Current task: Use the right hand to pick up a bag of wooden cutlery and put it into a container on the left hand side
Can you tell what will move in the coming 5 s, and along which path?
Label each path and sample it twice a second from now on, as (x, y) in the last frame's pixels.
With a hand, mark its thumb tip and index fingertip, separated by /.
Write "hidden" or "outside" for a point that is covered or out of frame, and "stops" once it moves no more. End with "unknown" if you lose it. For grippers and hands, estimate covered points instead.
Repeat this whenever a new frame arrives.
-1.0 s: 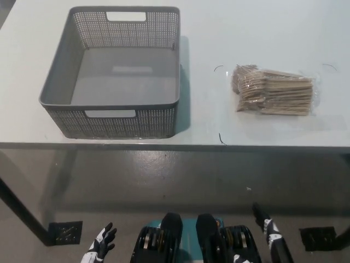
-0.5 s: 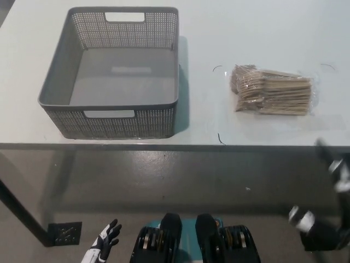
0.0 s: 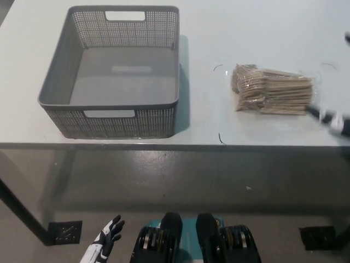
bag of wooden cutlery: (273, 91) (273, 91) (273, 91) (273, 91) (273, 91) (273, 92) (272, 93) (265, 91) (253, 71) (244, 33) (210, 3)
left robot hand: (113, 221)/(120, 215) (114, 223)/(122, 217) (116, 225)/(123, 219) (118, 221)/(126, 216) (120, 220)/(127, 215) (118, 218)/(126, 213) (118, 215)/(125, 210) (119, 208)/(127, 203) (121, 206)/(129, 201) stops
right robot hand: (306, 108)/(346, 36) (290, 56)/(307, 6) (297, 60)/(305, 23) (296, 74)/(300, 43) (284, 83)/(285, 56) (277, 98)/(279, 73) (278, 104)/(282, 79) (271, 101)/(274, 75) (260, 79)/(264, 55) (253, 35)/(263, 16) (221, 1)/(233, 0)

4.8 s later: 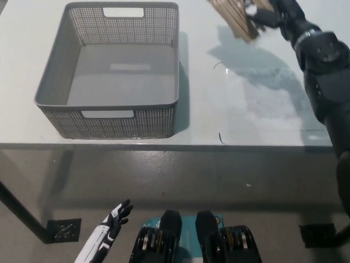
bag of wooden cutlery: (238, 3) (168, 4) (126, 60) (108, 86) (107, 89) stops
left robot hand: (121, 204)/(129, 199) (121, 208)/(129, 203) (124, 209)/(132, 204) (127, 209)/(135, 205) (128, 211)/(136, 206) (127, 212)/(136, 208) (125, 212)/(133, 208) (124, 196)/(132, 191) (125, 186)/(133, 182) (124, 184)/(132, 180) (123, 183)/(131, 179)
right robot hand: (246, 2)/(258, 0) (183, 0)/(194, 0) (128, 8)/(137, 0) (117, 15)/(126, 0) (170, 13)/(185, 0) (259, 39)/(273, 0) (285, 180)/(290, 107) (246, 213)/(243, 182) (236, 211)/(236, 182) (224, 216)/(233, 177) (215, 220)/(231, 173)

